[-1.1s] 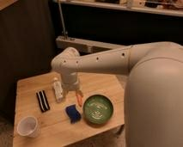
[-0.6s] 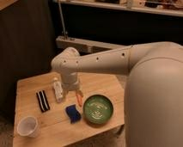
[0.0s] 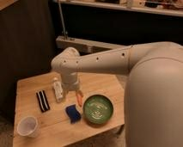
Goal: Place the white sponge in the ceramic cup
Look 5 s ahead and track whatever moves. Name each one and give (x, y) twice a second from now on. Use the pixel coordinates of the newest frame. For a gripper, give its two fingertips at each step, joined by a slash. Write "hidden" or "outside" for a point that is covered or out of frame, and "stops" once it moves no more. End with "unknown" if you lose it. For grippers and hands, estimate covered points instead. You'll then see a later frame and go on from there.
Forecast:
robot's right gripper: (64, 97)/(82, 95) (64, 97)/(82, 95) (64, 97)/(82, 95) (64, 97)/(82, 95) (63, 99)/(78, 98) (57, 104)/(72, 99) (58, 105)/(73, 98) (59, 108)/(74, 102) (59, 111)/(74, 105) (59, 113)/(75, 107) (60, 112)/(75, 107)

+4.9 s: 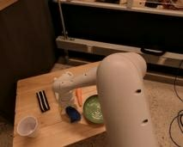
blue and white sponge: (73, 114) (75, 113) (73, 113) (67, 104) (56, 92) (43, 95) (30, 102) (24, 108) (21, 113) (19, 118) (18, 119)
robot's right gripper: (59, 113)/(74, 107) (65, 109)/(79, 104) (69, 108)/(73, 107) (67, 96)/(68, 96) (57, 83)/(58, 83) (41, 84)/(42, 84) (30, 95)/(31, 95) (23, 101)/(24, 100) (18, 108)/(19, 107) (16, 112)/(17, 111) (14, 112)/(19, 108)

